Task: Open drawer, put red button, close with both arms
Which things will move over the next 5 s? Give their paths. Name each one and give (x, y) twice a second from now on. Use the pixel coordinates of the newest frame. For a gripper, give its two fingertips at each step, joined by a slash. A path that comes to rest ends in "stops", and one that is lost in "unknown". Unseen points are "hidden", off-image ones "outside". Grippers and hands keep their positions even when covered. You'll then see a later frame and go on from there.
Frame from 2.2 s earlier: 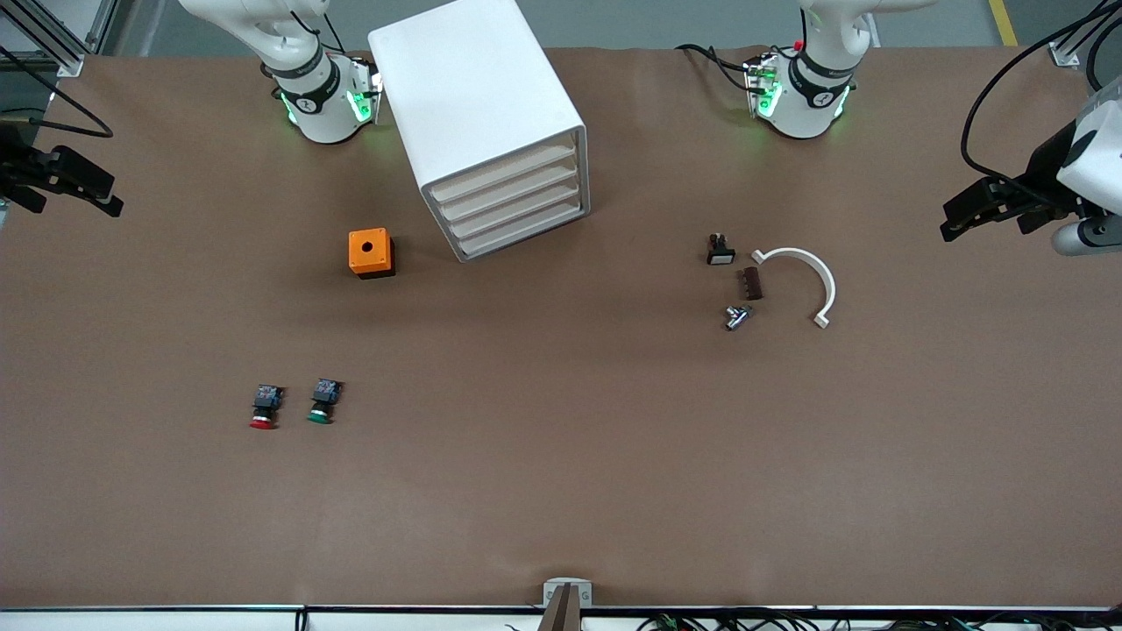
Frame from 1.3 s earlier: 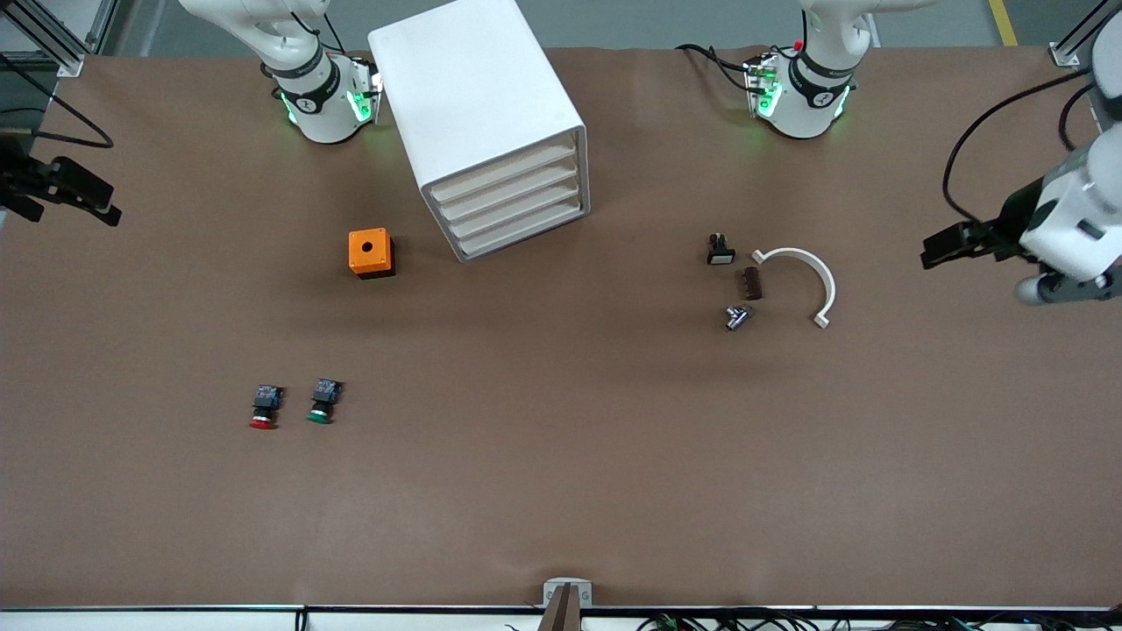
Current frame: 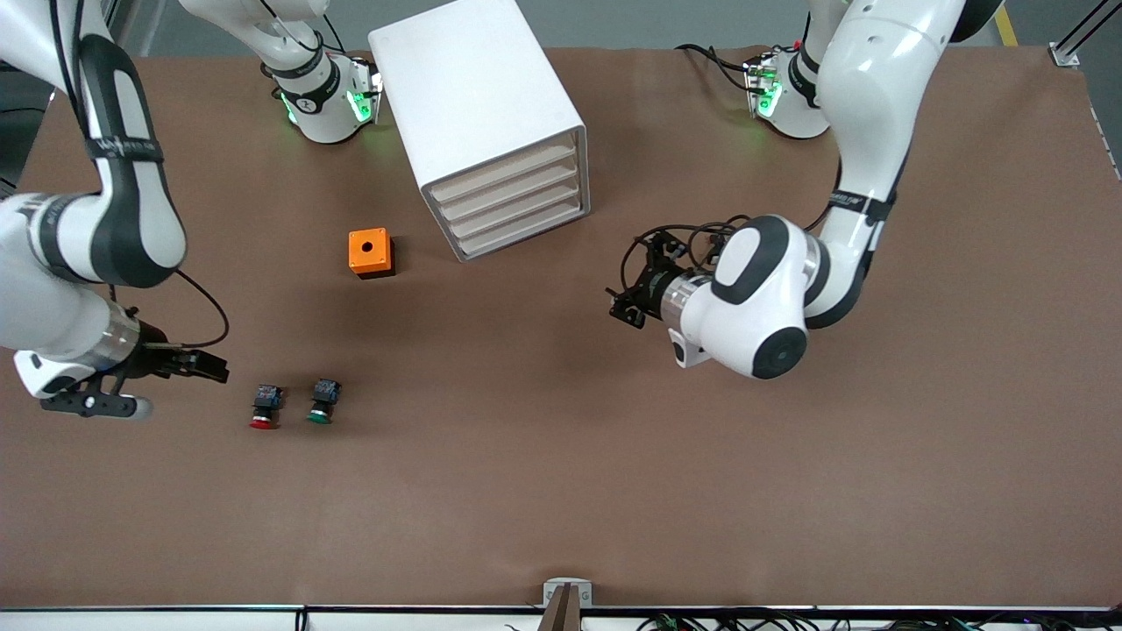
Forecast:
red push button: (265, 407) (265, 407) (265, 407) (257, 394) (233, 358) (210, 321) (272, 288) (371, 257) (470, 226) (522, 223) (561, 222)
white drawer: (493, 146) (493, 146) (493, 146) (493, 146) (493, 146) (493, 146) (501, 163) (513, 187) (525, 212) stops
robot's left gripper: (611, 289)/(637, 242) (582, 257)/(591, 214) (564, 234)/(566, 204) (547, 207)/(547, 191) (535, 181)/(534, 169) (534, 174)/(533, 170) (539, 182)/(538, 179) (553, 217)/(552, 214) (567, 242)/(567, 238) (571, 252)/(569, 241) (584, 287)/(597, 250)
robot's right gripper: (167, 371)/(220, 376) (213, 405)/(260, 409) (237, 410)/(281, 414) (257, 410)/(278, 412) (244, 391)/(264, 395) (196, 330)/(219, 337) (259, 252)/(280, 265) (383, 222)/(400, 240) (470, 215)/(483, 234) (530, 209)/(540, 228) (557, 216)/(565, 234)

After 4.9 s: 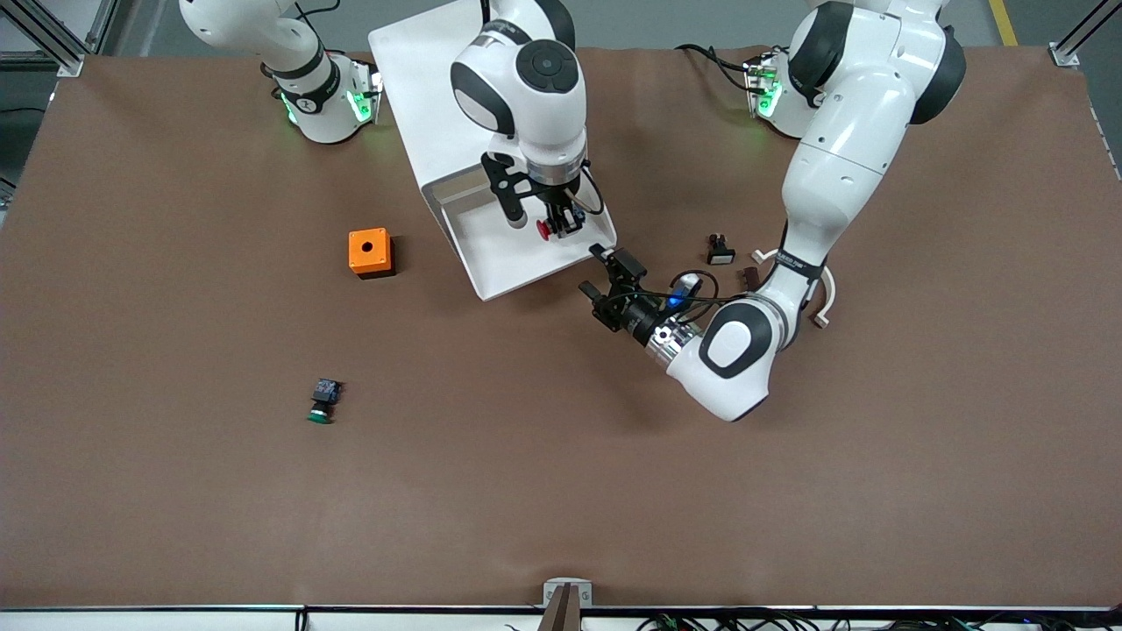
white drawer: (526, 219) (526, 219) (526, 219) (526, 219) (526, 219) (526, 219) (526, 219) (521, 208) (512, 188) (502, 166) (494, 148)
robot's left gripper: (581, 281)/(590, 247) (597, 315)/(619, 271) (612, 347)/(643, 305) (615, 367)/(652, 331) (599, 362)/(644, 334) (562, 336)/(610, 315) (544, 309)/(591, 291) (533, 286)/(579, 271) (513, 262)/(558, 246) (499, 241)/(543, 223) (490, 225)/(532, 205)
robot's right gripper: (553, 216)/(562, 234) (559, 212)/(569, 231) (520, 212)/(550, 251) (398, 240)/(447, 271) (194, 243)/(257, 256) (97, 247)/(164, 248) (80, 256)/(150, 256) (67, 236)/(140, 235) (62, 208)/(134, 209) (44, 213)/(116, 213) (46, 202)/(118, 199)

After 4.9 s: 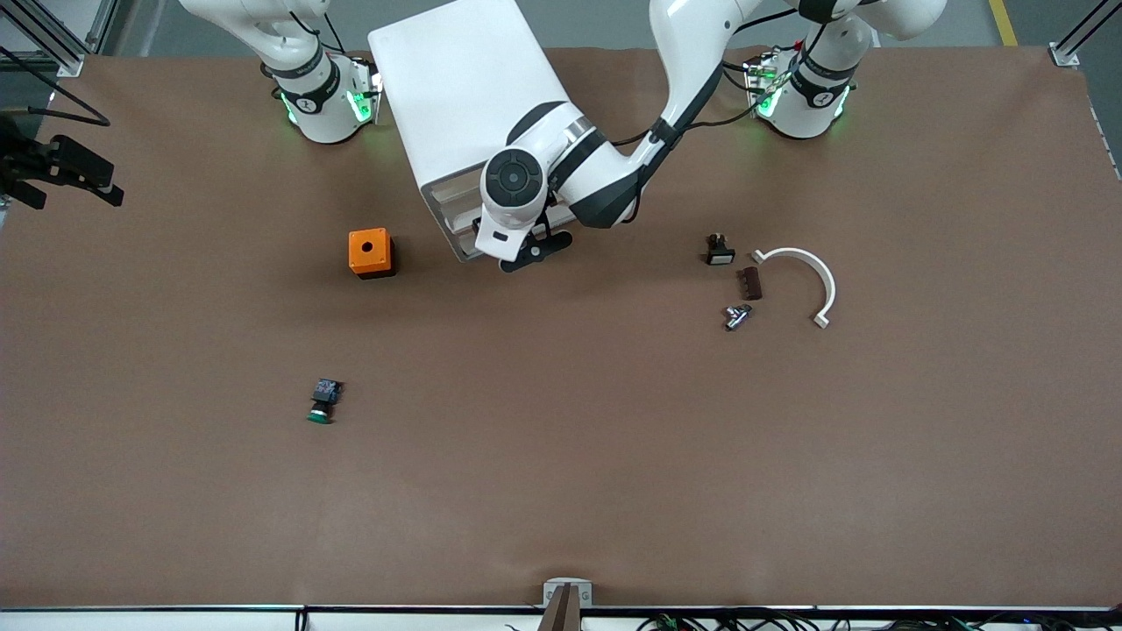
robot's left gripper: (492, 228)/(534, 209) (488, 219)/(528, 198) (496, 236)/(536, 213) (547, 293)/(592, 265) (664, 293)/(716, 266) (801, 280)/(858, 260) (876, 280)/(936, 262) (930, 276)/(991, 260) (928, 272)/(990, 258) (921, 262)/(980, 249) (927, 263)/(992, 251)

